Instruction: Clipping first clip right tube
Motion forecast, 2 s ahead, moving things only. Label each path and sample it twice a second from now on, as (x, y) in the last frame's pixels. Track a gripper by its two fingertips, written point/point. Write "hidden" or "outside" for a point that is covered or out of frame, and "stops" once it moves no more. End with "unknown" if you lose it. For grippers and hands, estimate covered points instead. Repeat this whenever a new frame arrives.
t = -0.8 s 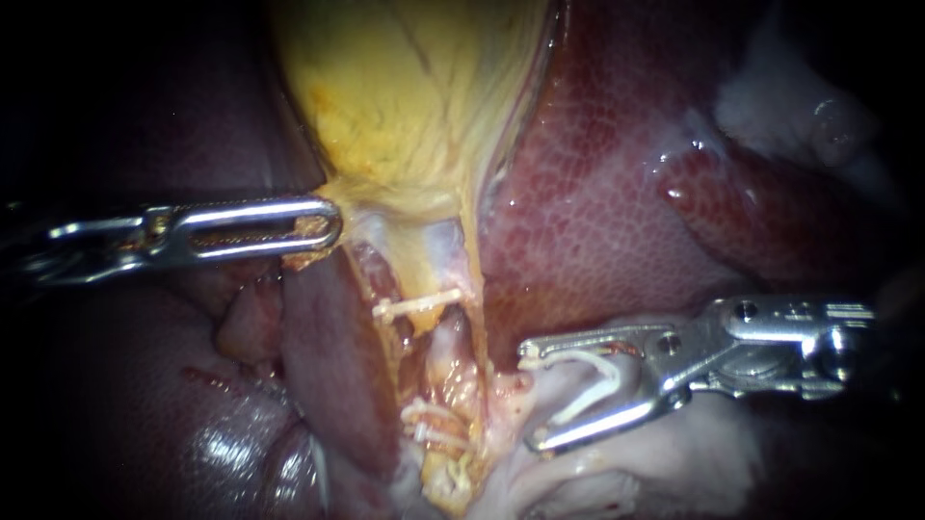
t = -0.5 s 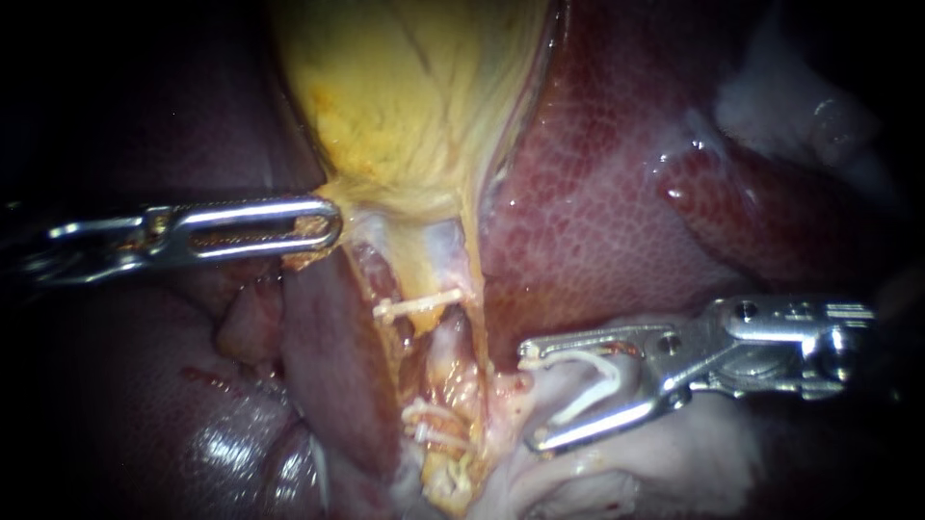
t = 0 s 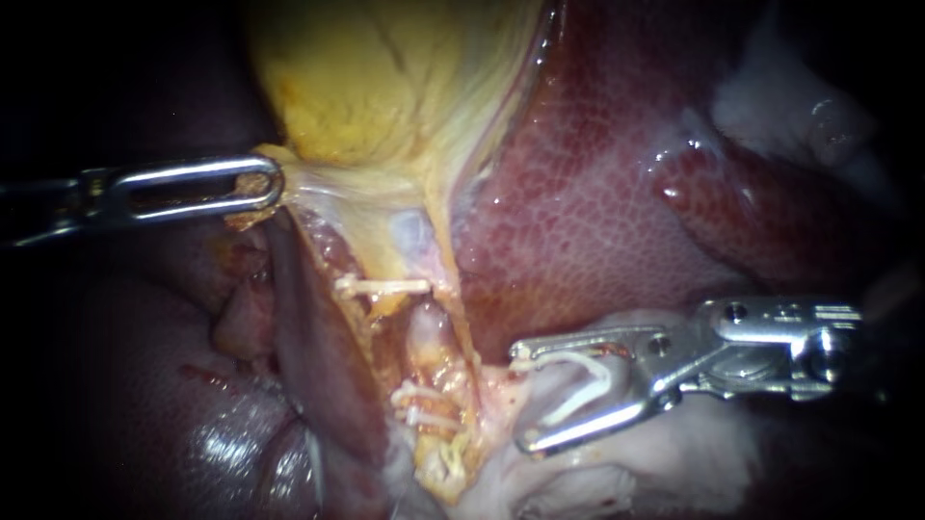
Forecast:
white surgical clip: (569, 386) (516, 363) (502, 331) (488, 318) (455, 358)
left gripper: (282, 179)/(279, 189) (263, 183)/(260, 194) (260, 188)/(257, 198) stops
right gripper: (513, 351)/(522, 448) (468, 329)/(474, 417) (461, 300)/(458, 380) (449, 287)/(444, 364) (422, 329)/(413, 403)

